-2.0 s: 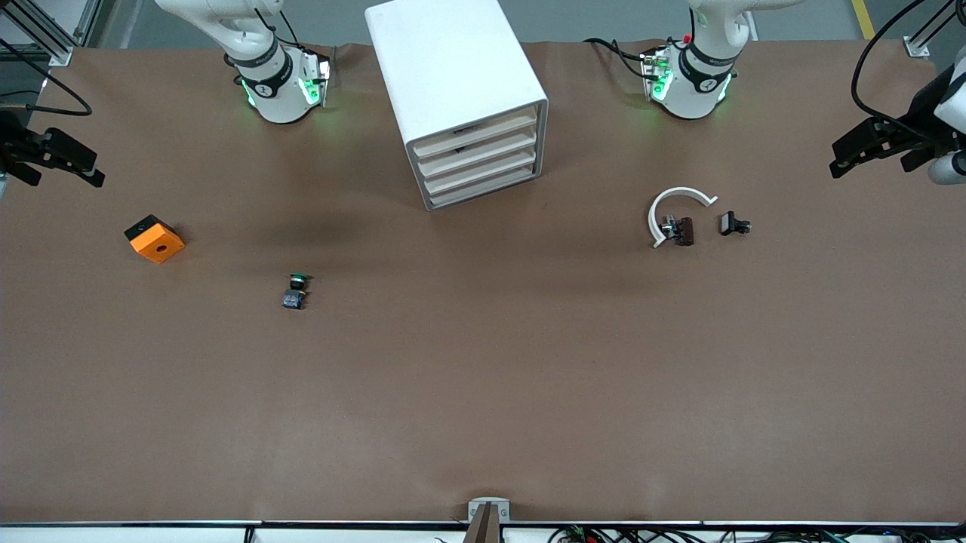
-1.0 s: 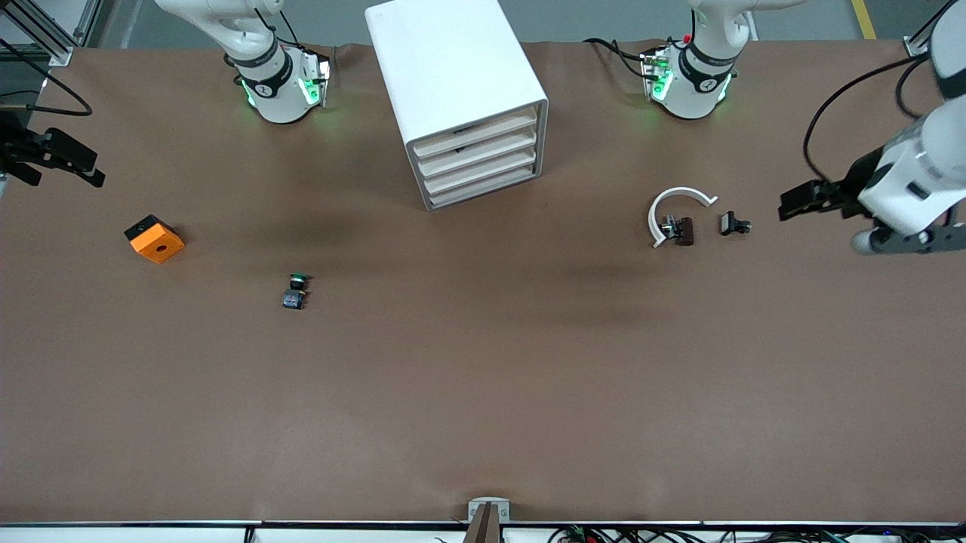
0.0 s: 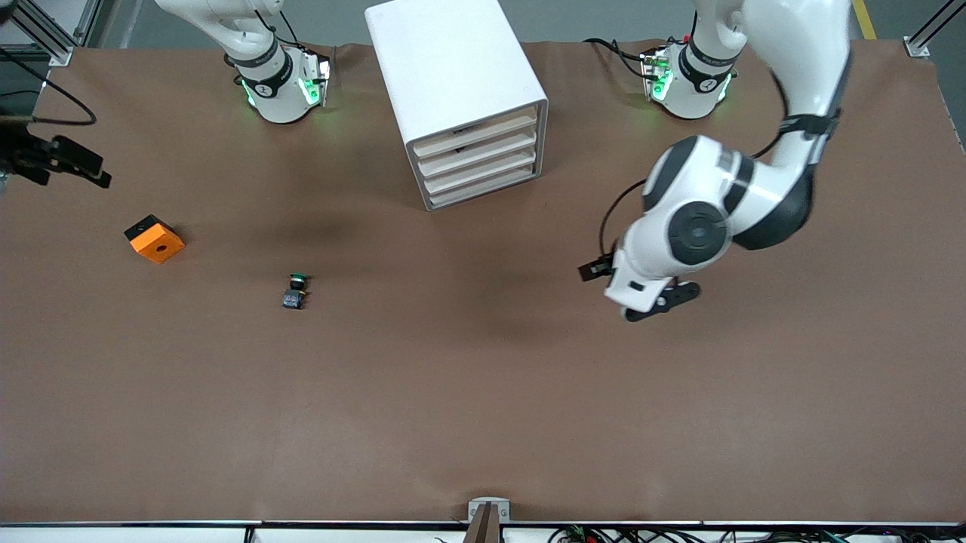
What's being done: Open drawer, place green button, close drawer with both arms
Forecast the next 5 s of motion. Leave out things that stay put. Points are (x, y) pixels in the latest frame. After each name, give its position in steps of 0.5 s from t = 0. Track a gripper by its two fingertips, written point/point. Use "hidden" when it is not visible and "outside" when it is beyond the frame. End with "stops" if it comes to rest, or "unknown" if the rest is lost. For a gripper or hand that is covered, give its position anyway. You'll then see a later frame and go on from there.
green push button: (296, 291) (296, 291) (296, 291) (296, 291) (296, 291) (296, 291) (296, 291) (296, 291) (296, 291) (296, 291) (320, 283)
white drawer: (472, 154) (472, 154) (472, 154) (472, 154) (472, 154) (472, 154) (472, 154) (472, 154) (477, 163) (488, 181) (494, 193)
robot's left gripper: (589, 271)/(631, 253) (541, 261)/(571, 231) (521, 246)/(528, 207) (502, 220)/(503, 185) (493, 203)/(489, 173) (489, 185)/(487, 169) (486, 177)/(485, 165) (486, 174)/(485, 170) (494, 191)/(493, 187) (504, 214)/(503, 210) (511, 230)/(510, 224)
robot's right gripper: (52, 181)/(108, 184) (71, 204)/(129, 203) (106, 234)/(159, 233) (150, 258)/(199, 264) (225, 280)/(266, 288) (251, 293)/(288, 303) (270, 294)/(306, 303) (272, 295)/(307, 304) (273, 295)/(309, 305) (286, 298)/(302, 303) (312, 289)/(327, 296)

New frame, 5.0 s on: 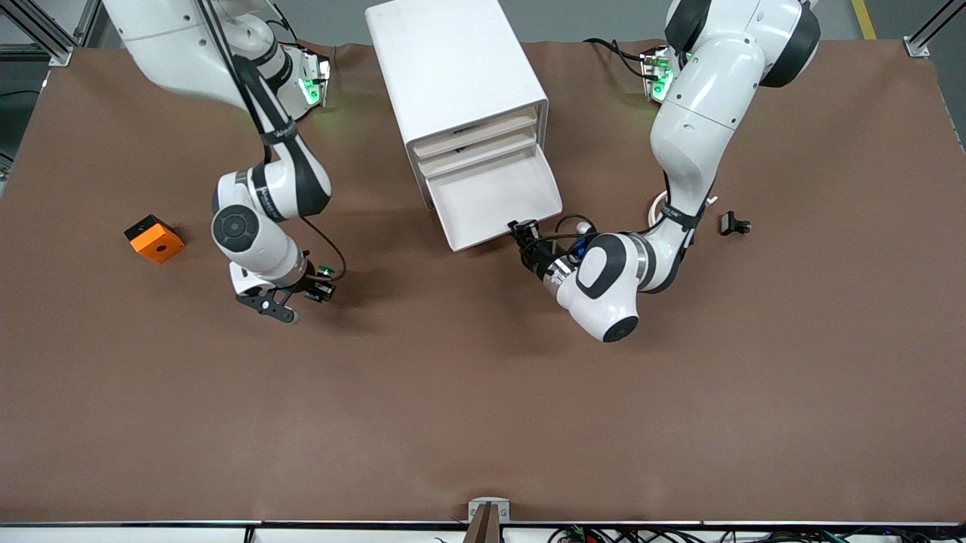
green push button: (318, 284) (371, 267) (421, 240) (470, 214) (490, 208) (501, 206) (505, 209) stops
robot's left gripper: (511, 230)/(510, 224) (520, 257)/(515, 226) (555, 288)/(553, 245) (616, 314)/(629, 266) (686, 316)/(716, 271) (751, 282)/(800, 250) (781, 233)/(837, 213) (808, 207)/(870, 201) (809, 189)/(873, 185) (809, 181)/(874, 177) (811, 180)/(876, 175)
robot's right gripper: (311, 289)/(326, 296) (360, 271)/(375, 281) (430, 231)/(444, 243) (457, 217)/(470, 229) (475, 213)/(487, 224) (487, 207)/(500, 217) (493, 210)/(506, 220) (494, 214)/(508, 224) (484, 210)/(515, 231) (485, 211)/(518, 232) (438, 236)/(477, 256)

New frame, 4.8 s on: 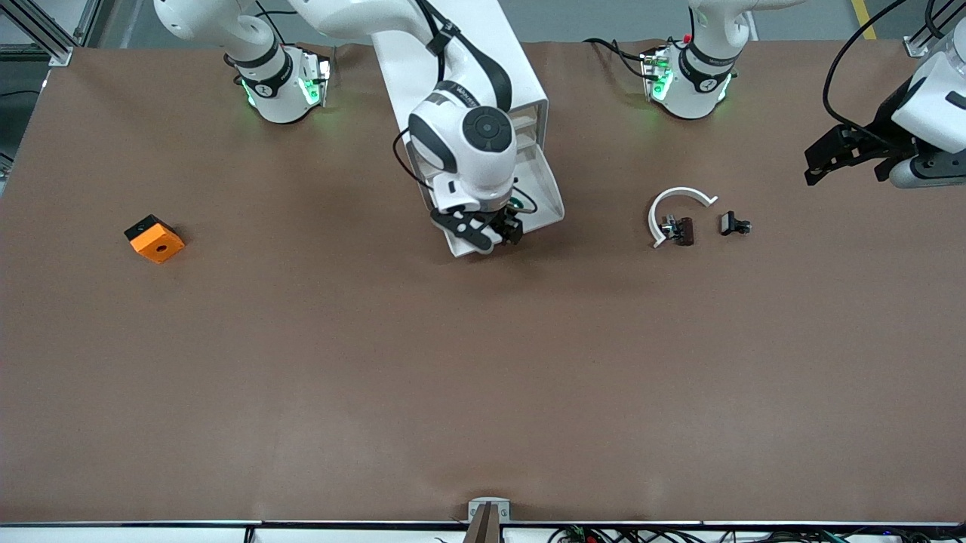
white drawer: (495, 198) (495, 198) (495, 198) (495, 198) (495, 198) (495, 198) (494, 194) (488, 182) (481, 169) (473, 156) (472, 154)
robot's left gripper: (810, 180)/(875, 176) (813, 180)/(877, 175) (781, 200)/(842, 198) (635, 278)/(683, 271) (545, 296)/(587, 290) (513, 285)/(553, 278) (490, 251)/(528, 243) (474, 227)/(512, 220) (461, 205)/(499, 198) (459, 193)/(496, 186) (457, 190)/(494, 184)
robot's right gripper: (467, 220)/(502, 241) (384, 252)/(428, 270) (244, 274)/(295, 282) (124, 287)/(178, 288) (63, 265)/(121, 269) (27, 256)/(89, 261) (11, 239)/(74, 244) (10, 238)/(74, 241) (4, 212)/(69, 215) (9, 175)/(73, 176) (15, 175)/(79, 175)

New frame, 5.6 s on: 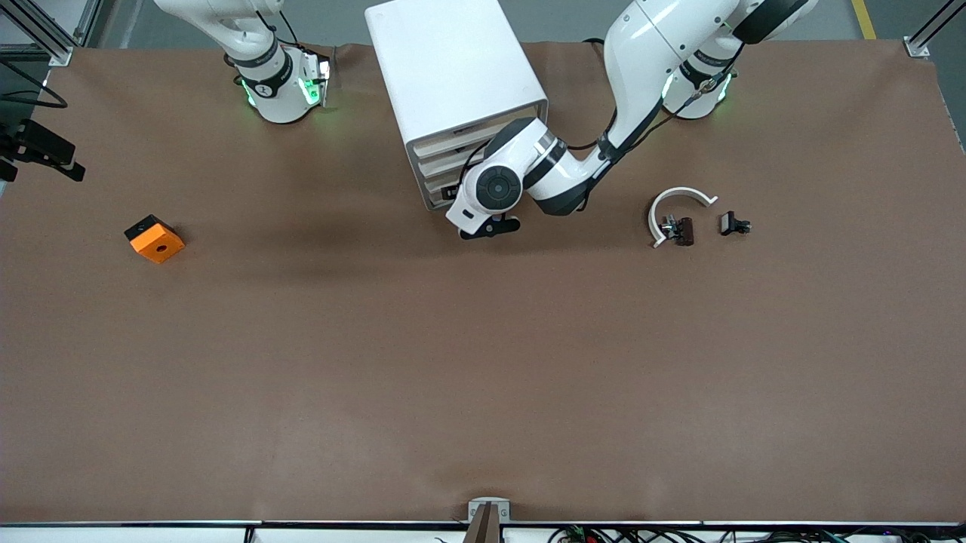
robot's left gripper: (454, 191)/(491, 184) (483, 266)/(521, 251) (578, 329)/(621, 313) (700, 338)/(750, 321) (776, 301)/(833, 280) (823, 245)/(890, 236) (830, 190)/(896, 184) (831, 186)/(897, 180) (846, 181)/(913, 176) (845, 174)/(913, 169) (827, 172)/(895, 170)

